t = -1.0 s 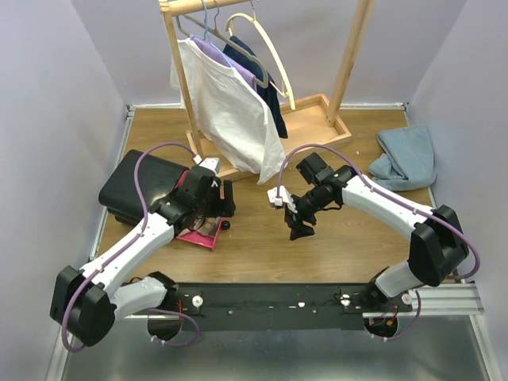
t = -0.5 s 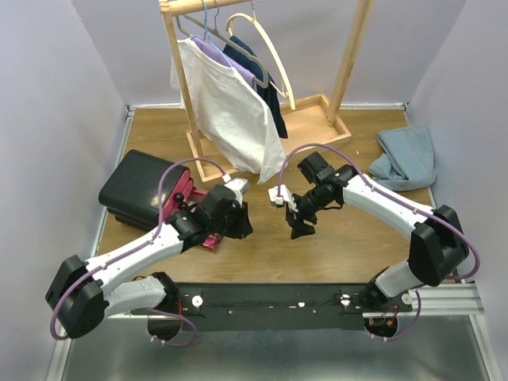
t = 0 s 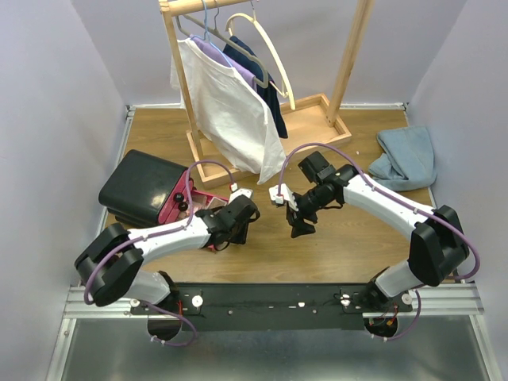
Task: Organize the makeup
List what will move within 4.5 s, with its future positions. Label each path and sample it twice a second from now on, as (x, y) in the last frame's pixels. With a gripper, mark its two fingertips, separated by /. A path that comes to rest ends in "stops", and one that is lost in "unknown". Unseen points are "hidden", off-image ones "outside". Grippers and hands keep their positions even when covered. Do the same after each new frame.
pink makeup drawer: (198, 219) (189, 215) (182, 212) (180, 211) (177, 211) (171, 209) (164, 206) stops
robot's left gripper: (236, 234)/(244, 236) (217, 224)/(238, 227) (199, 213)/(225, 212) (204, 209)/(230, 210) (210, 219)/(234, 222) (201, 211)/(226, 213) (193, 209)/(218, 210) (192, 207)/(217, 209) (213, 203)/(238, 205) (194, 188)/(220, 191)
robot's right gripper: (291, 236)/(287, 219) (291, 236)/(287, 219) (291, 236)/(287, 219) (291, 236)/(287, 219) (291, 236)/(287, 219) (292, 236)/(287, 219) (292, 236)/(287, 219) (292, 236)/(287, 219) (308, 211)/(311, 189) (349, 163)/(379, 152)

